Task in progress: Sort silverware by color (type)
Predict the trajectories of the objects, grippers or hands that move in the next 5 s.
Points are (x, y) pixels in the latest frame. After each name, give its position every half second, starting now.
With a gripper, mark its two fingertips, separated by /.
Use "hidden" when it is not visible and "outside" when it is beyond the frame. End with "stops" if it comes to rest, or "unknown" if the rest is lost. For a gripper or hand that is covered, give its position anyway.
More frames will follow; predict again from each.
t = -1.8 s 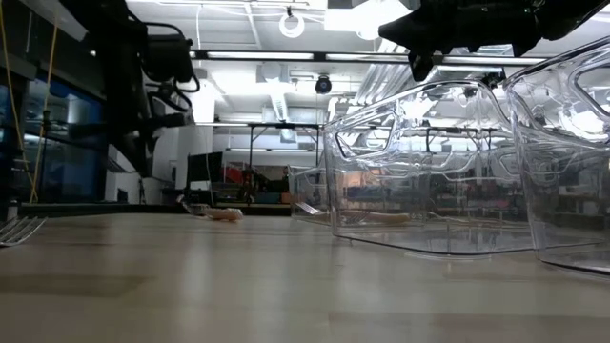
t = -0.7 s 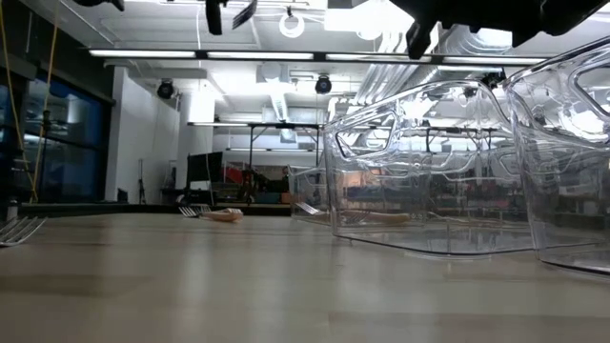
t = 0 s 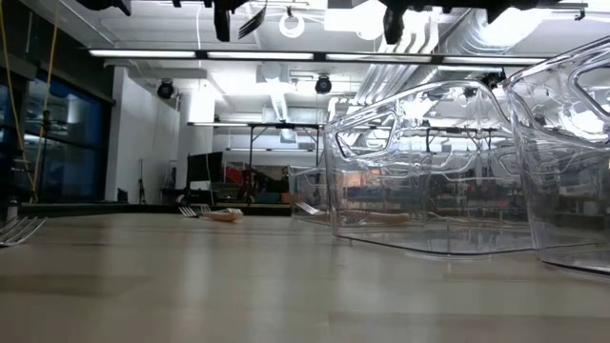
dark metal fork: (258, 13) (277, 12) (282, 17) (287, 22) (291, 26) (298, 25) (337, 24) (382, 15) (391, 14) stops
robot's left gripper: outside outside outside outside outside outside (255, 15)/outside outside stops
robot's right gripper: outside outside outside/(291, 6) outside/(291, 6) (291, 1)/(291, 3) (292, 1)/(292, 2) (334, 23)/(334, 23) (382, 6)/(382, 7) (382, 4)/(382, 4) (383, 3)/(383, 3) outside

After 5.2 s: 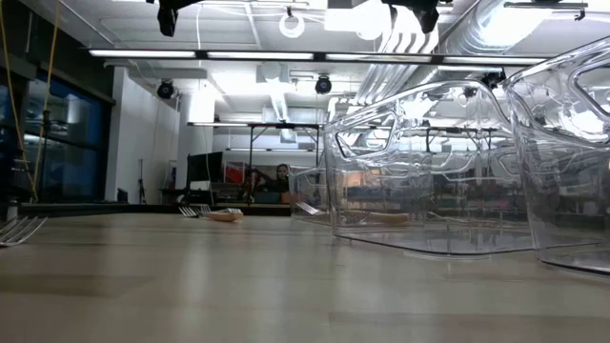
dark metal fork: (392, 11) (392, 11) (392, 11) (430, 44) (467, 77) (505, 111) (485, 180) (453, 222) (446, 229) stops
robot's right gripper: outside outside outside outside outside (469, 75)/(469, 75) (473, 173)/(473, 173) (464, 216)/(460, 217) (461, 216)/(456, 217) (465, 215)/(460, 216) (472, 166)/(471, 166)

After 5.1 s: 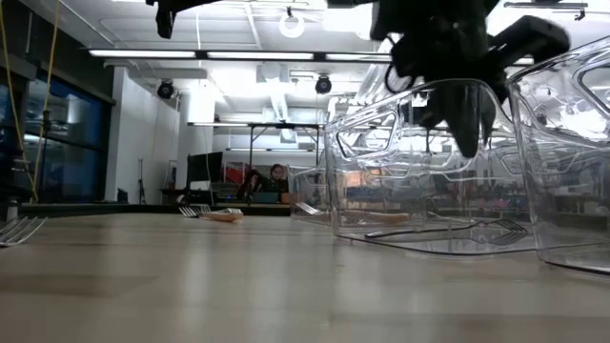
robot's left gripper: outside outside outside outside outside (222, 2)/outside (220, 11)/outside (189, 40)/(193, 17) (36, 84)/(61, 60) outside outside
robot's right gripper: (472, 155)/(472, 156) (444, 109)/(444, 109) (344, 9)/(344, 9) (343, 7)/(343, 7) (343, 11)/(343, 11) (343, 11)/(343, 11) (343, 11)/(343, 11) (345, 22)/(345, 22) (346, 25)/(346, 25) (354, 41)/(354, 41) (358, 48)/(358, 48)

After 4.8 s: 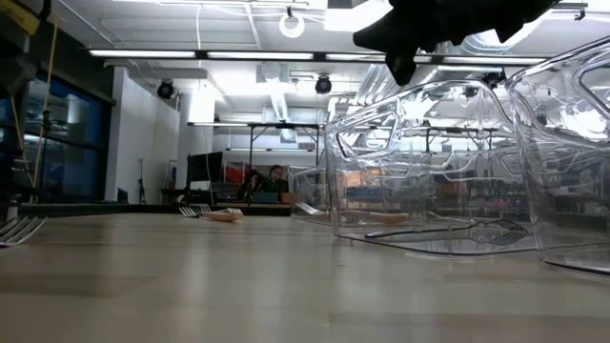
fork with light grey handle: hidden hidden hidden hidden hidden hidden (19, 146) (142, 67) (243, 18) (284, 11) (300, 7)
robot's left gripper: outside outside outside outside outside outside outside (169, 57)/(169, 57) outside outside outside
robot's right gripper: (355, 41)/(355, 41) (361, 62)/(361, 62) (361, 62)/(361, 62) (361, 61)/(361, 61) (361, 61)/(361, 61) (361, 61)/(361, 61) (361, 62)/(361, 62) (361, 61)/(361, 61) (347, 21)/(347, 21) outside outside

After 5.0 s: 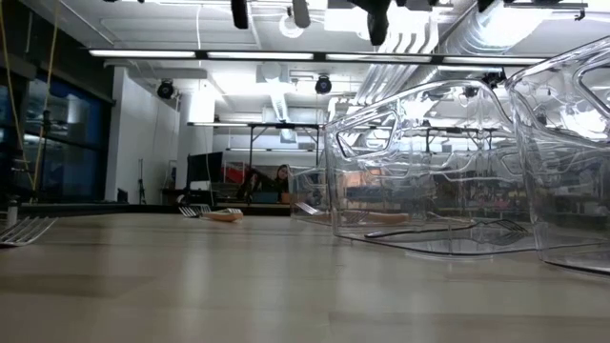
fork with light grey handle: (300, 7) (310, 8) (312, 8) (314, 9) (346, 13) (386, 17) (409, 18) hidden hidden hidden hidden
robot's right gripper: outside outside/(302, 9) outside/(302, 3) outside (352, 16)/(352, 17) (399, 23)/(399, 24) (399, 6)/(398, 8) outside outside outside outside

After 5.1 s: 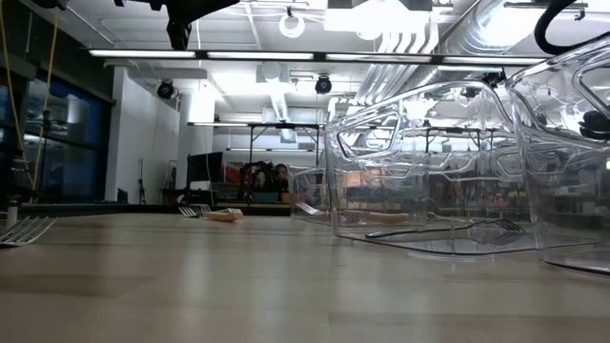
robot's right gripper: outside outside outside outside (383, 2)/(382, 13) (372, 9)/(371, 20) (372, 9)/(371, 20) (372, 12)/(372, 23) stops

